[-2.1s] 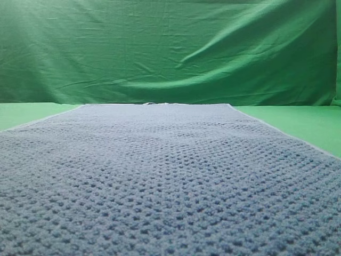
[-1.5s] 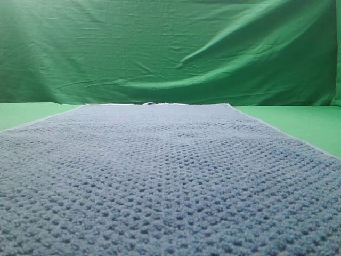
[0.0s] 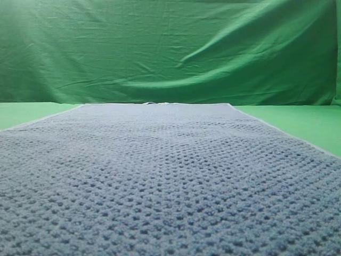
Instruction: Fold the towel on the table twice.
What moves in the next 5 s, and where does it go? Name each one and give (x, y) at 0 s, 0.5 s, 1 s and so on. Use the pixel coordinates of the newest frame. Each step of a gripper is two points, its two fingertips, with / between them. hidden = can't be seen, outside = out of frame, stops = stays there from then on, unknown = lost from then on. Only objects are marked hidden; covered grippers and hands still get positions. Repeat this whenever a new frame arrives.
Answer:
blue knitted towel: (167, 179) (167, 179) (167, 179) (167, 179) (167, 179) (167, 179) (167, 179) (167, 179) (167, 179) (167, 178) (164, 148)
left black gripper: outside outside outside outside outside (14, 93)/(27, 92) (14, 105)/(53, 104) (9, 109)/(63, 106) (15, 125)/(62, 126) (43, 122)/(60, 126) (55, 81)/(63, 83)
right black gripper: outside outside outside outside (297, 59)/(305, 61) (259, 97)/(271, 98) (241, 111)/(278, 111) (235, 127)/(281, 126) (236, 127)/(276, 126) (243, 126)/(263, 125) (237, 81)/(244, 80)

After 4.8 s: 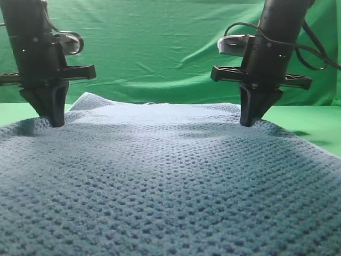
blue knitted towel: (167, 178) (160, 117) (150, 71) (150, 60) (152, 59) (165, 62) (169, 68) (170, 78) (170, 99) (170, 124) (170, 136)
left black gripper: (50, 124)/(58, 126) (61, 35)/(69, 36) outside outside outside outside outside outside outside (25, 100)/(35, 101) (18, 99)/(50, 95)
right black gripper: (245, 125)/(253, 125) (227, 32)/(234, 31) outside outside outside outside outside outside outside (273, 91)/(282, 91) (255, 93)/(293, 95)

